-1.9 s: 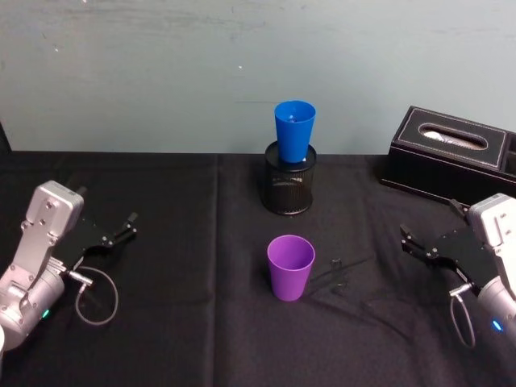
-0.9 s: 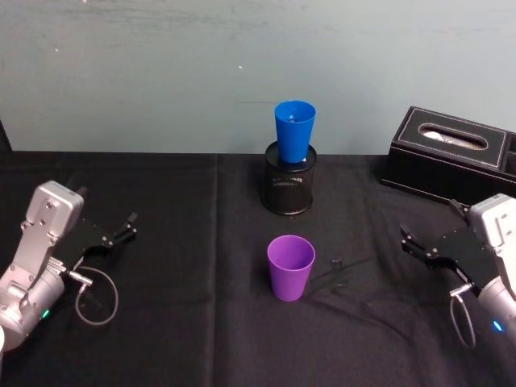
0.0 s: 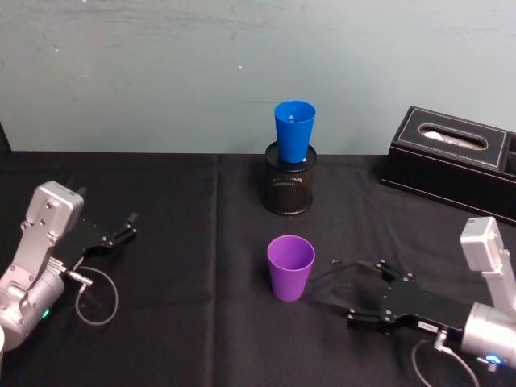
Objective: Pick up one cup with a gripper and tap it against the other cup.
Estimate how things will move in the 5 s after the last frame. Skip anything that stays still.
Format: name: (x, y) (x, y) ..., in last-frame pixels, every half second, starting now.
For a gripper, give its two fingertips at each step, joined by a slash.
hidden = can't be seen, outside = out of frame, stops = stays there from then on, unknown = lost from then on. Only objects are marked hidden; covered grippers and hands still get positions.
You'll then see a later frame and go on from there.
purple plastic cup: (290, 267) (289, 267) (288, 267) (286, 268) (283, 270) (291, 257) (306, 233) (312, 222) (314, 217) stops
robot's right gripper: (336, 308)/(359, 270) (303, 294)/(328, 258) (281, 285)/(307, 250) (267, 283)/(293, 248) (270, 279)/(292, 251) (277, 269)/(297, 244) (295, 241)/(316, 213) (300, 227)/(321, 199) stops

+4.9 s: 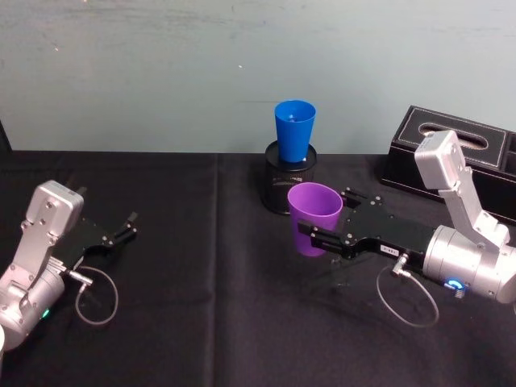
purple plastic cup: (314, 218) (314, 218) (314, 218) (314, 218) (314, 218) (314, 218) (314, 218) (310, 206) (305, 191) (297, 162) (293, 144)
robot's right gripper: (301, 227)/(323, 199) (301, 227)/(323, 199) (301, 227)/(323, 199) (301, 227)/(323, 199) (301, 227)/(323, 199) (301, 227)/(323, 199) (301, 227)/(323, 199) (302, 222)/(324, 194) (291, 197)/(314, 173) (283, 164)/(307, 143) (278, 147)/(304, 127)

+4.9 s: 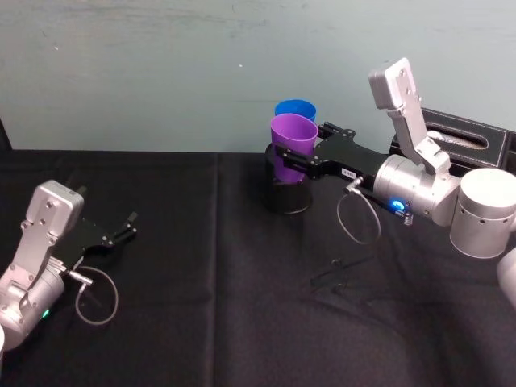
purple plastic cup: (293, 147) (292, 134) (292, 130) stops
robot's right gripper: (279, 151)/(304, 131) (278, 137)/(303, 118) (278, 132)/(303, 113) stops

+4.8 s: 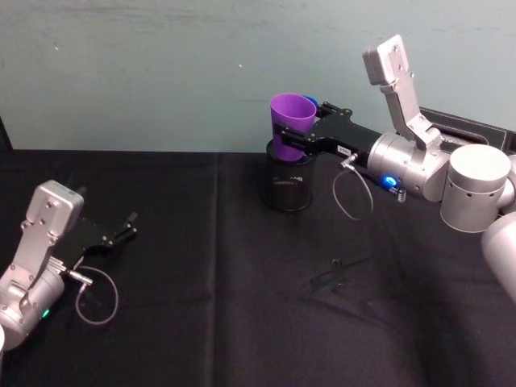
purple plastic cup: (292, 126) (288, 132) (291, 148) (294, 177) (295, 208) (296, 218) (297, 224) stops
robot's right gripper: (278, 129)/(303, 111) (275, 132)/(300, 113) (276, 150)/(300, 128) (286, 184)/(308, 157) (282, 223)/(302, 191) (285, 234)/(306, 204) stops

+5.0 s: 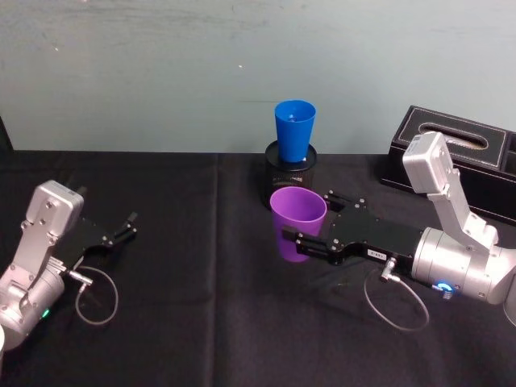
purple plastic cup: (298, 223) (298, 223) (298, 223) (301, 227) (308, 241) (311, 254) (310, 258) (311, 259) stops
robot's right gripper: (285, 233)/(306, 203) (285, 233)/(306, 203) (285, 233)/(306, 203) (286, 233)/(306, 203) (298, 250)/(319, 220) (301, 267)/(321, 240) (298, 272)/(318, 245) (298, 273)/(318, 246) (296, 278)/(323, 242) stops

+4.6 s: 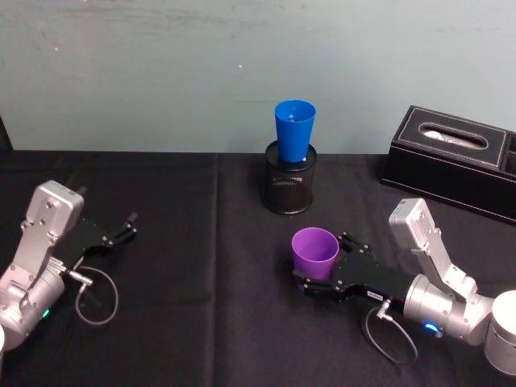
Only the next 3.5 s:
robot's right gripper: (296, 278)/(323, 241) (296, 273)/(324, 236) (308, 237)/(341, 203) (367, 214)/(414, 193) stops

